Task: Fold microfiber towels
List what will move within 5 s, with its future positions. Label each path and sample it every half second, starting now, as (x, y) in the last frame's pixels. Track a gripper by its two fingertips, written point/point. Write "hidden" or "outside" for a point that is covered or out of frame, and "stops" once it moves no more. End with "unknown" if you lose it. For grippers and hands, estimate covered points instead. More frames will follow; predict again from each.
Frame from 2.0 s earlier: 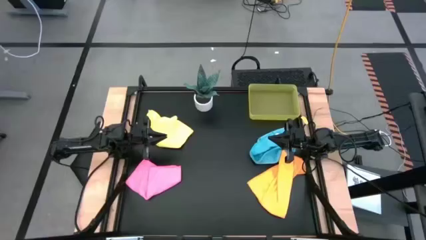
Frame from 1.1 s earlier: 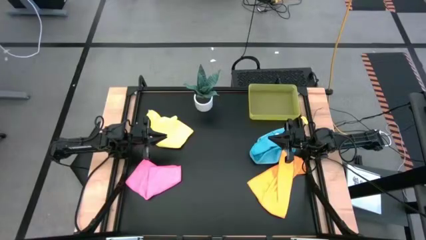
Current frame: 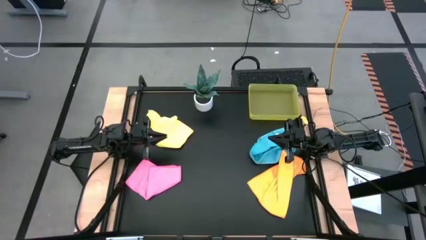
pink microfiber towel: (153, 179) (153, 179) (153, 179) (153, 179) (153, 179) (153, 179) (153, 179) (153, 179) (153, 179) (184, 174) (228, 170)
left gripper: (167, 136)/(167, 136) (167, 136)/(167, 136) (171, 134)/(171, 134) (178, 131)/(178, 131) (182, 132)/(183, 131) (174, 147)/(177, 144) (165, 162)/(172, 157) (160, 170)/(168, 166) (159, 172)/(163, 169) (180, 170)/(181, 169) (213, 168)/(213, 166)

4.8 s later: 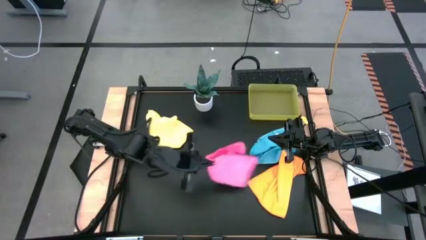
pink microfiber towel: (232, 165) (222, 177) (214, 187) (210, 187) (208, 189) (208, 189) (208, 190) (212, 178) (215, 157) (215, 155) (219, 150)
left gripper: (214, 163)/(214, 162) (211, 174)/(211, 173) (208, 188)/(208, 187) (190, 203)/(190, 202) (181, 213)/(184, 198) (193, 191)/(196, 180) (203, 175)/(206, 170) (208, 161)/(209, 159) (209, 142)/(209, 141) (211, 142)/(211, 138) (218, 146)/(216, 135)
right gripper: (268, 137)/(268, 137) (268, 137)/(268, 137) (268, 137)/(268, 137) (268, 137)/(268, 137) (268, 137)/(268, 137) (268, 138)/(268, 138) (267, 139)/(267, 139) (264, 144)/(264, 144) (259, 155)/(259, 155) (253, 165)/(252, 162) (247, 171)/(246, 165)

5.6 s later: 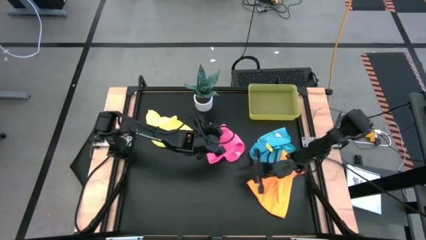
pink microfiber towel: (225, 145) (223, 146) (223, 146) (220, 153) (211, 170) (207, 177) (208, 177) (212, 183) (216, 194) (217, 188) (216, 179)
left gripper: (225, 151)/(222, 132) (219, 157)/(217, 139) (217, 160)/(215, 142) (208, 159)/(209, 145) (197, 173)/(202, 161) (198, 182)/(203, 164) (204, 181)/(208, 157) (200, 187)/(201, 181) (198, 176)/(198, 174) (197, 174)/(198, 166) (196, 174)/(197, 159)
right gripper: (240, 177)/(238, 168) (229, 167)/(228, 158) (224, 160)/(222, 150) (226, 159)/(224, 154) (230, 177)/(229, 175) (224, 186)/(224, 180) (214, 180)/(215, 170) (226, 186)/(226, 182) (236, 176)/(236, 174) (237, 168)/(238, 163) (236, 162)/(238, 154)

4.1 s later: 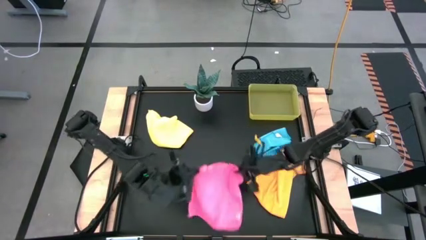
pink microfiber towel: (217, 196) (216, 187) (216, 177) (216, 173) (216, 174) (216, 176) (217, 170) (215, 166) (215, 167) (217, 164) (221, 157)
left gripper: (198, 173)/(198, 171) (197, 174)/(198, 164) (195, 174)/(197, 158) (195, 175)/(197, 155) (193, 180)/(198, 157) (194, 170)/(197, 159) (195, 158)/(195, 146) (198, 154)/(197, 131) (204, 142)/(204, 125) (205, 142)/(206, 126) (202, 151)/(204, 131)
right gripper: (238, 173)/(238, 171) (237, 167)/(238, 161) (236, 161)/(238, 152) (233, 157)/(236, 149) (233, 157)/(236, 149) (243, 156)/(244, 151) (246, 145)/(246, 143) (243, 145)/(243, 143) (241, 152)/(241, 150) (242, 153)/(244, 147) (244, 150)/(248, 135)

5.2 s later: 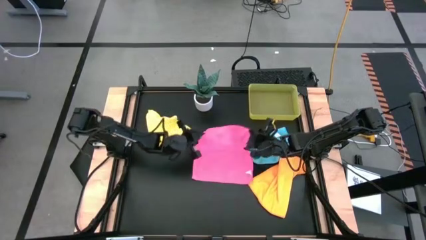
pink microfiber towel: (223, 155) (221, 167) (218, 186) (213, 201) (209, 173) (207, 173) stops
left gripper: (200, 154)/(204, 133) (196, 167)/(198, 157) (189, 185)/(189, 183) (179, 195)/(180, 186) (184, 175)/(187, 155) (183, 175)/(186, 171) (184, 184)/(186, 175) (185, 185)/(182, 170) (186, 184)/(178, 165) (189, 181)/(189, 172) (186, 180)/(190, 170)
right gripper: (244, 149)/(250, 131) (244, 168)/(247, 159) (248, 189)/(248, 186) (253, 186)/(252, 183) (239, 154)/(239, 151) (236, 176)/(236, 172) (234, 178)/(234, 176) (233, 177)/(233, 174) (231, 183)/(232, 180) (228, 186)/(229, 185) (227, 183)/(228, 181)

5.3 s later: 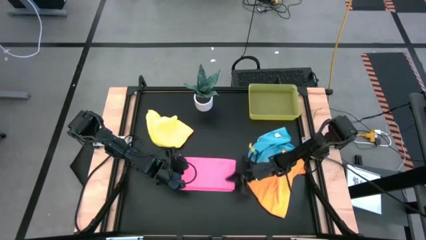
pink microfiber towel: (205, 174) (204, 173) (205, 173) (209, 169) (213, 164) (216, 161) (210, 178) (209, 182) (212, 171) (213, 167) (214, 163)
left gripper: (184, 180)/(188, 166) (180, 180)/(182, 164) (182, 180)/(184, 164) (186, 182)/(188, 170) (191, 185)/(193, 177) (193, 180)/(197, 173) (196, 197)/(195, 193) (202, 186)/(201, 184) (204, 170)/(204, 169) (200, 157)/(202, 154) (199, 154)/(201, 150)
right gripper: (226, 180)/(227, 178) (231, 170)/(232, 168) (234, 173)/(229, 160) (231, 168)/(228, 152) (228, 159)/(228, 145) (225, 159)/(229, 147) (228, 171)/(231, 154) (226, 158)/(228, 145) (219, 149)/(225, 139) (219, 155)/(225, 150) (219, 155)/(225, 152)

